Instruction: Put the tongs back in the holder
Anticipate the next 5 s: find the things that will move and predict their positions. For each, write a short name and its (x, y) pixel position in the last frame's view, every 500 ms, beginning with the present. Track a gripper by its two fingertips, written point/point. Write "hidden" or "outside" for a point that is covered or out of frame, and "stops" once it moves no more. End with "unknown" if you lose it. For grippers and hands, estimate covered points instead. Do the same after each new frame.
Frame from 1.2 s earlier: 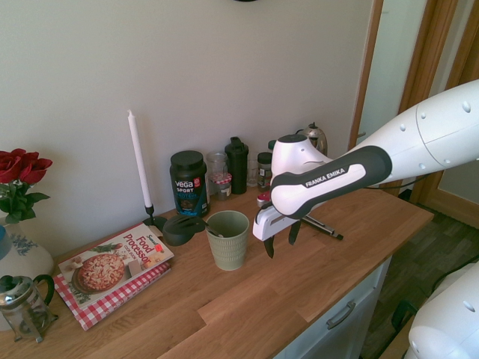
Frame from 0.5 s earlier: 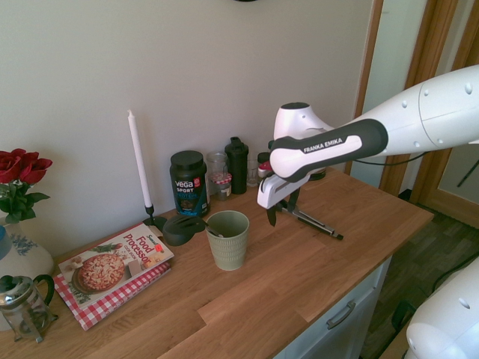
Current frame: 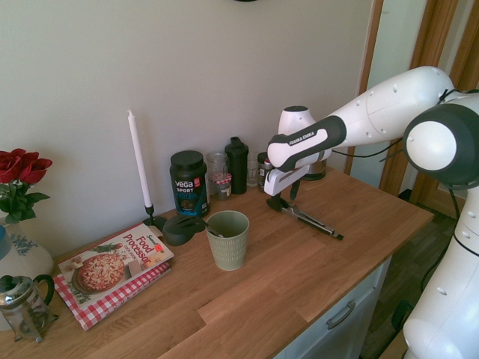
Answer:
black and steel tongs: (302, 216) (302, 216) (302, 216) (302, 216) (303, 216) (306, 208) (304, 179) (283, 176) (255, 184) (227, 192) (217, 199)
robot gripper: (278, 209)/(292, 200) (279, 218)/(293, 208) (281, 221)/(296, 211) (285, 217)/(293, 211) (289, 216)/(294, 212) (292, 206)/(295, 203) (296, 173)/(300, 170) (277, 168)/(281, 165) (249, 176)/(254, 172) (221, 183)/(226, 180) (215, 197)/(226, 190)

